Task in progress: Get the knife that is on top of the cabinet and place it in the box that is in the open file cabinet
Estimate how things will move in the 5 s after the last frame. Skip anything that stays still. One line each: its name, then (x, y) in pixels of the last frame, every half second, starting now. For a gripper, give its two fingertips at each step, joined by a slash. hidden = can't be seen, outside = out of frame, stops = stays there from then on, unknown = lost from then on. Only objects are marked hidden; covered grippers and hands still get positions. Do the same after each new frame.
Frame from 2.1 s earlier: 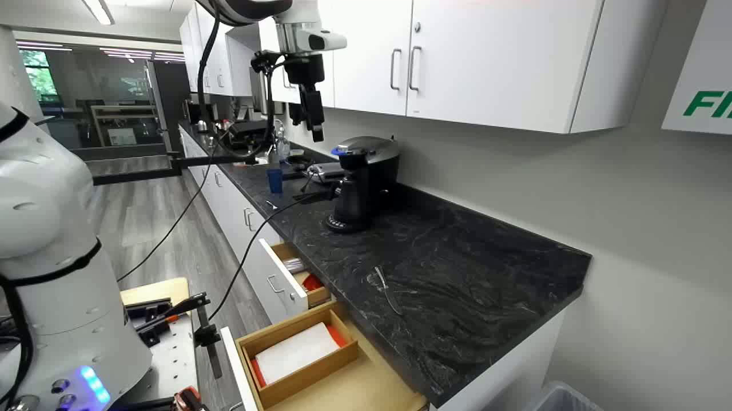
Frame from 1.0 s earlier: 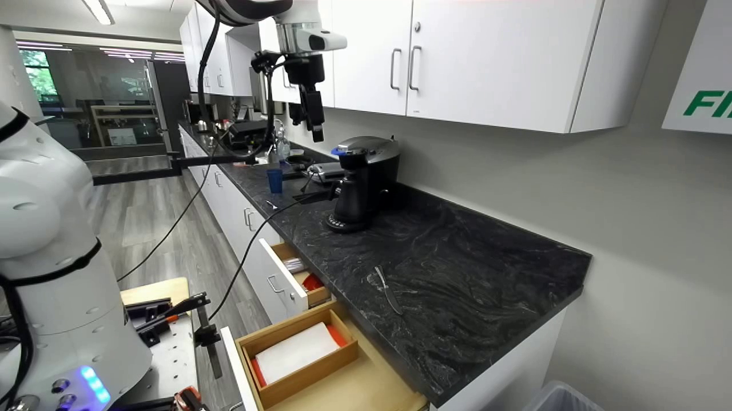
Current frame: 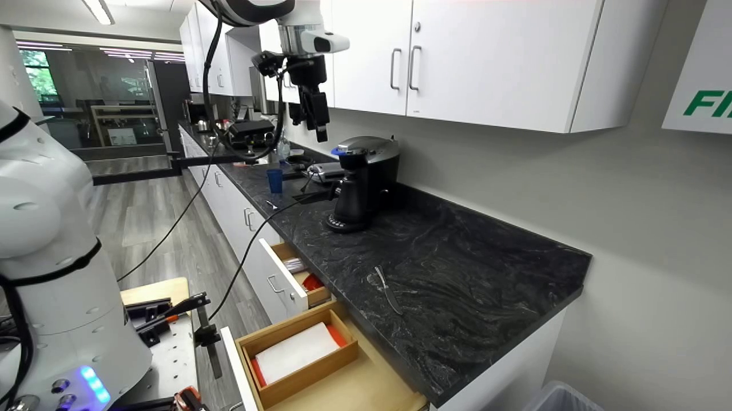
gripper: (324, 141)/(314, 130) (324, 141)/(314, 131) (321, 143)/(312, 133) (321, 144)/(313, 134) (316, 148)/(307, 140) (307, 149)/(299, 143) (302, 169)/(296, 164) (304, 176)/(299, 171) (307, 181)/(302, 176) (331, 217)/(325, 207) (346, 237)/(334, 225)

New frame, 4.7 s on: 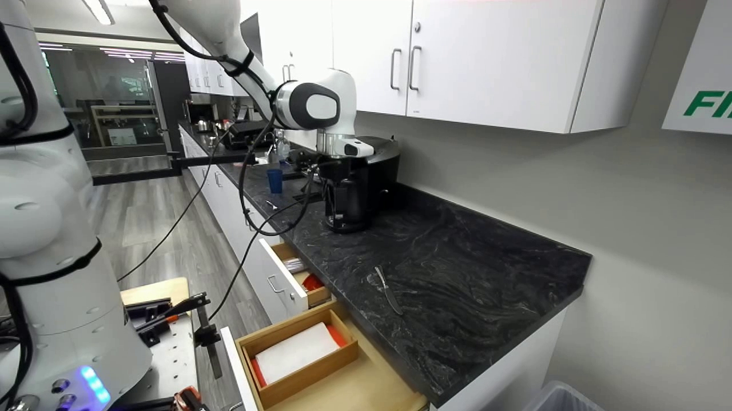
gripper: (339, 227)/(331, 216) (349, 241)/(336, 229) (367, 250)/(353, 237) (382, 244)/(366, 232) (386, 242)/(370, 231) (386, 242)/(370, 231) (387, 242)/(368, 231) (395, 249)/(366, 239) (390, 258)/(359, 250) (388, 269)/(358, 266) (395, 268)/(368, 268)

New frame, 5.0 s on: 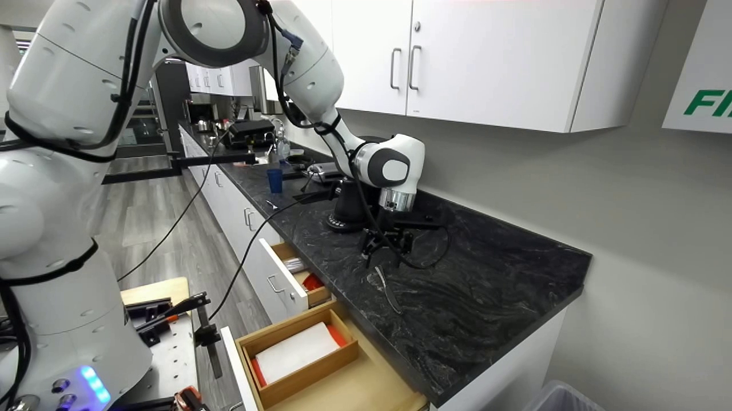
clear plastic knife: (388, 291) (388, 291) (388, 291) (388, 291) (388, 291) (388, 291) (388, 291) (389, 291) (396, 287) (403, 283) (405, 283)
gripper: (395, 268)/(368, 268) (399, 266)/(372, 267) (409, 260)/(383, 266) (405, 270)/(378, 275) (398, 271)/(372, 275) (395, 272)/(369, 278) (388, 277)/(372, 280) (382, 277)/(377, 278) (383, 277)/(379, 278) (395, 271)/(390, 272) (399, 273)/(394, 274)

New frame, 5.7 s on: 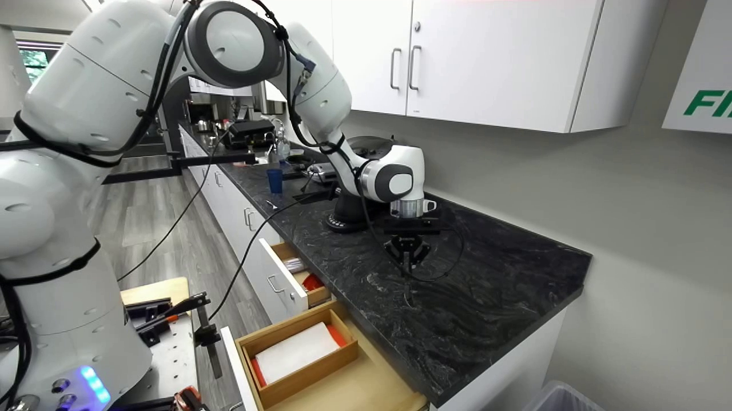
clear plastic knife: (407, 283) (410, 286) (430, 281) (414, 275) (397, 268) (380, 273) (354, 282) (328, 283) (313, 284) (292, 293) (288, 301)
gripper: (410, 276)/(405, 276) (411, 280)/(406, 279) (436, 273)/(430, 273) (422, 267)/(416, 266) (412, 255)/(406, 255) (405, 264)/(400, 263) (382, 276)/(377, 275) (361, 277)/(357, 275) (343, 278)/(339, 276) (318, 289)/(314, 287) (315, 297)/(312, 295)

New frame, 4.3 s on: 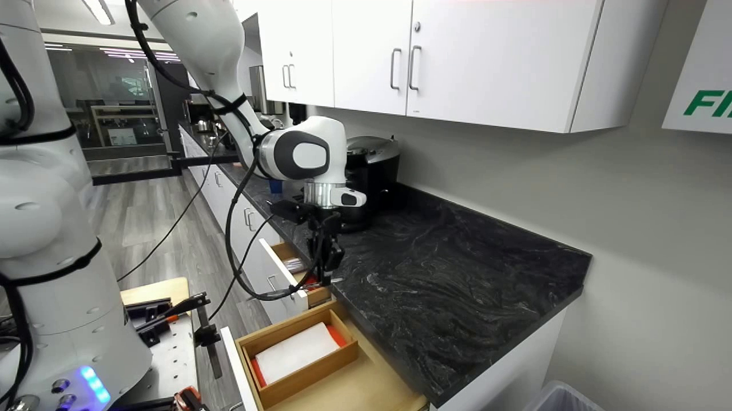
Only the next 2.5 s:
clear plastic knife: (297, 290) (287, 297) (291, 304) (297, 311) (298, 310) (303, 341)
gripper: (327, 284)/(324, 282) (314, 293)/(311, 291) (319, 300)/(315, 298) (325, 305)/(322, 302) stops

